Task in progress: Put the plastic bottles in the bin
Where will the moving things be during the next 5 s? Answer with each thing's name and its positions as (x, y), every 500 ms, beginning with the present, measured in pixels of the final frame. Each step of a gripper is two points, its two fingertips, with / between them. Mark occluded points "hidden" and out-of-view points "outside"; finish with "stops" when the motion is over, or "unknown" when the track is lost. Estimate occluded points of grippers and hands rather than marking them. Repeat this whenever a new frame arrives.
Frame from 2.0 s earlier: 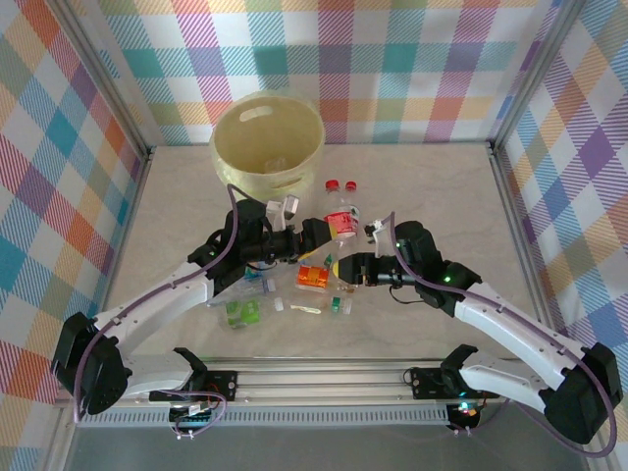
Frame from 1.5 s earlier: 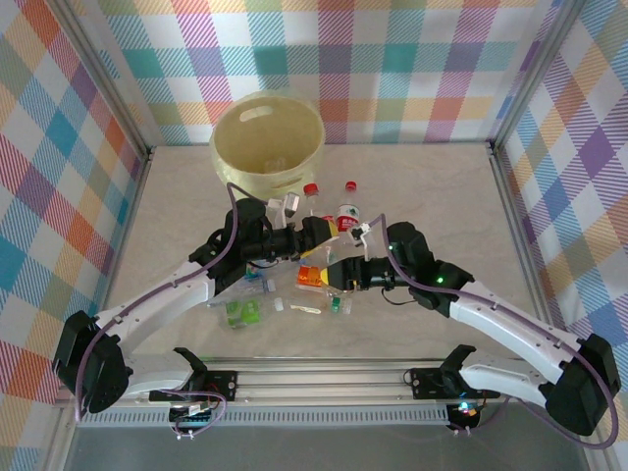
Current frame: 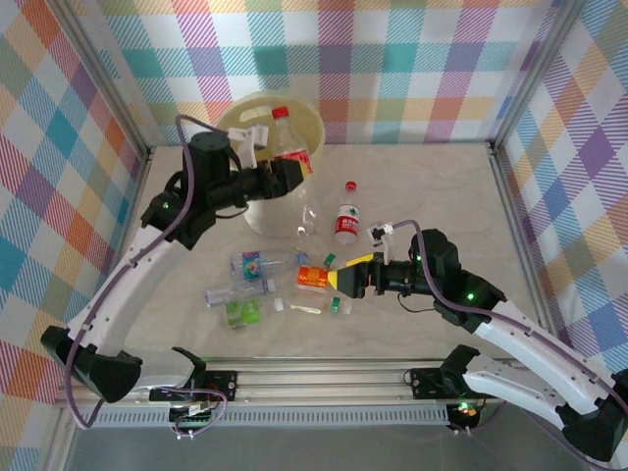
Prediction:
cola bottle with red cap: (295, 175) (271, 111) (269, 115) (277, 136) (284, 153) (287, 159) stops
robot's left gripper: (291, 171)/(304, 169) (265, 110)/(277, 103) (262, 111)/(276, 109) (270, 140)/(284, 140) (271, 151)/(292, 149) (264, 136)/(290, 134) (263, 181)/(286, 185) (255, 246)/(276, 252) stops
robot's right gripper: (330, 275)/(346, 266) (336, 273)/(356, 265) (345, 274)/(367, 268) (347, 275)/(370, 269) (345, 275)/(369, 270) (350, 272)/(377, 270) (345, 282)/(368, 279) (326, 308)/(347, 296) (319, 309)/(338, 291) (321, 323)/(337, 302) (323, 325)/(335, 309)

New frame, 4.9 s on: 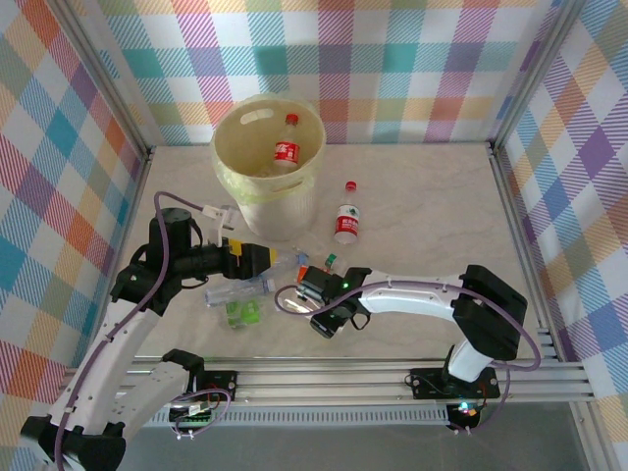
clear bottle with green neck band: (313, 305) (314, 307) (316, 309) (303, 287) (295, 276) (293, 272) (289, 265) (283, 228) (271, 175) (256, 122) (259, 134)
robot's left gripper: (255, 248)/(276, 254) (255, 249)/(276, 254) (257, 249)/(277, 252) (267, 254)/(285, 252) (277, 264)/(295, 258) (284, 258)/(297, 253) (280, 255)/(291, 251) (273, 220)/(286, 217) (252, 148)/(267, 144) (236, 109)/(247, 98) (241, 123)/(253, 112)
robot's right gripper: (323, 326)/(335, 309) (324, 325)/(334, 313) (327, 324)/(337, 315) (311, 312)/(321, 304) (299, 298)/(309, 290) (296, 295)/(306, 288) (290, 297)/(309, 283) (288, 283)/(316, 260) (296, 276)/(327, 254) (302, 277)/(333, 256) (301, 269)/(334, 249)

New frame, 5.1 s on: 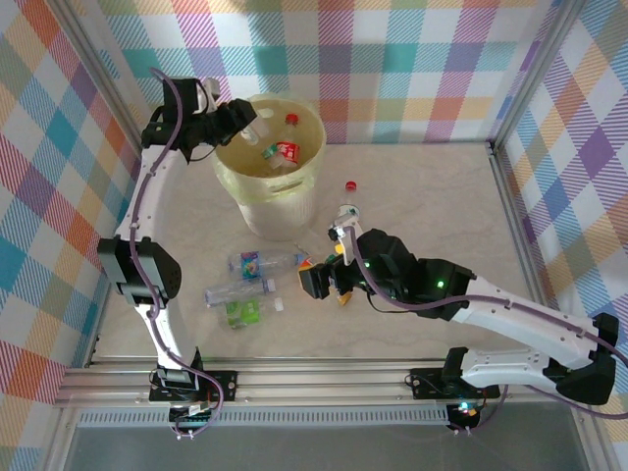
clear bottle with green neck band: (260, 136) (258, 156) (247, 176) stops
bottle with orange label: (318, 277) (318, 277) (318, 277) (318, 277) (316, 277) (312, 279) (313, 276) (309, 268) (301, 266) (295, 270) (291, 251)
robot's left gripper: (242, 126)/(254, 115) (238, 137)/(259, 122) (230, 122)/(255, 109) (251, 193)/(270, 190) (251, 247)/(268, 246) (252, 256)/(269, 254) (254, 266)/(271, 263) (264, 277)/(281, 268) (284, 267)/(300, 256) (289, 260)/(298, 252) (285, 252)/(294, 246)
robot's right gripper: (302, 270)/(335, 249) (313, 272)/(343, 255) (325, 285)/(348, 276) (330, 299)/(348, 291) (326, 302)/(343, 290) (329, 305)/(344, 292) (328, 304)/(340, 295) (323, 298)/(335, 291) (308, 300)/(318, 294) (301, 304)/(311, 297) (295, 305)/(312, 293)

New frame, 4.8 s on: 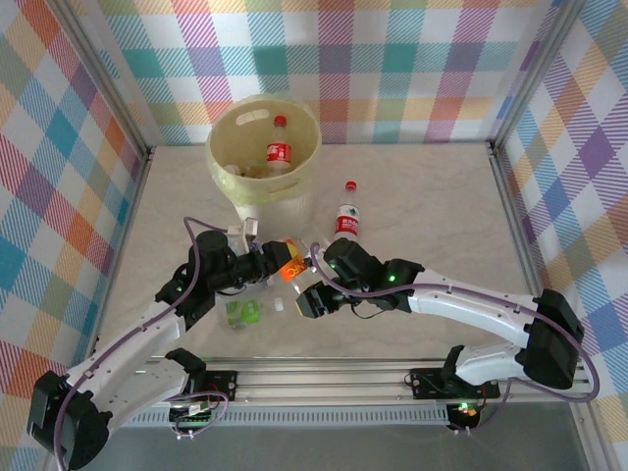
bottle with orange label: (293, 268) (285, 218) (277, 167) (267, 140) (258, 134) (255, 145) (252, 156) stops
robot's left gripper: (288, 258)/(296, 252) (279, 227)/(290, 222) (258, 156)/(272, 149) (249, 117)/(262, 107) (244, 122)/(259, 115) (243, 144)/(265, 139) (241, 126)/(269, 118) (238, 164)/(262, 164) (250, 236)/(269, 241) (250, 253)/(268, 259) (251, 258)/(268, 265)
robot's right gripper: (299, 305)/(311, 296) (286, 295)/(309, 278) (306, 280)/(334, 264) (319, 279)/(349, 264) (319, 280)/(350, 266) (319, 281)/(350, 268) (319, 284)/(346, 272) (319, 282)/(341, 272) (320, 280)/(337, 272) (318, 275)/(334, 266) (319, 271)/(335, 260)

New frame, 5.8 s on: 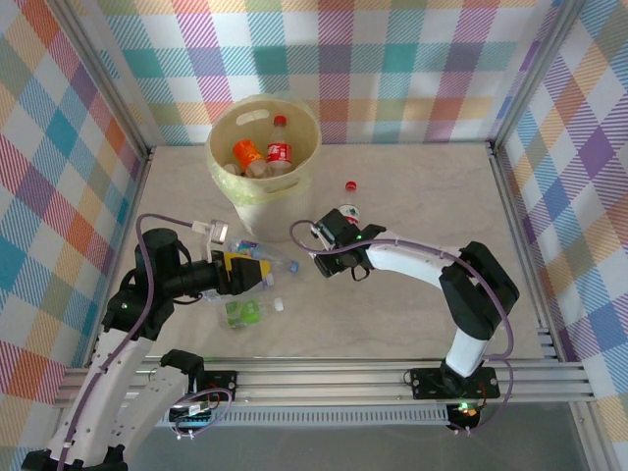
clear bottle with green neck band: (319, 247) (319, 247) (318, 247) (319, 248) (324, 254) (320, 258) (310, 262) (304, 264) (303, 264) (295, 239) (282, 197)
robot's left gripper: (252, 260)/(269, 266) (252, 260)/(268, 266) (253, 261)/(270, 265) (253, 261)/(270, 264) (257, 269)/(274, 264) (279, 268)/(297, 254) (287, 257)/(308, 243) (288, 257)/(306, 245) (290, 256)/(306, 245) (289, 245)/(302, 237) (269, 165)/(283, 157)
robot's right gripper: (325, 263)/(339, 253) (323, 264)/(339, 253) (321, 266)/(334, 258) (321, 265)/(332, 259) (332, 278)/(343, 273) (327, 276)/(337, 272) (314, 287)/(323, 283) (309, 289)/(319, 284) (308, 289)/(318, 284) (304, 291)/(323, 280) (315, 287)/(342, 271)

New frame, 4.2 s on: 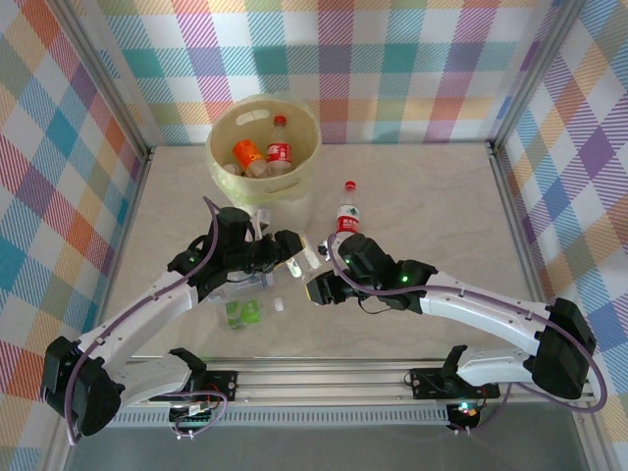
clear bottle with green neck band: (302, 264) (290, 222) (277, 180) (265, 138) (273, 159) (270, 170) stops
robot's left gripper: (291, 255)/(304, 246) (284, 219)/(298, 212) (256, 127)/(271, 118) (241, 126)/(256, 114) (240, 141)/(264, 123) (233, 126)/(258, 110) (244, 188)/(265, 185) (255, 243)/(272, 247) (253, 257)/(270, 262) stops
robot's right gripper: (308, 289)/(318, 283) (308, 289)/(330, 275) (318, 287)/(347, 270) (325, 283)/(355, 268) (326, 271)/(357, 261) (334, 259)/(358, 256) (341, 251)/(362, 252) (331, 240)/(358, 242) (332, 226)/(361, 230) (334, 229)/(358, 232) (342, 238)/(359, 240)

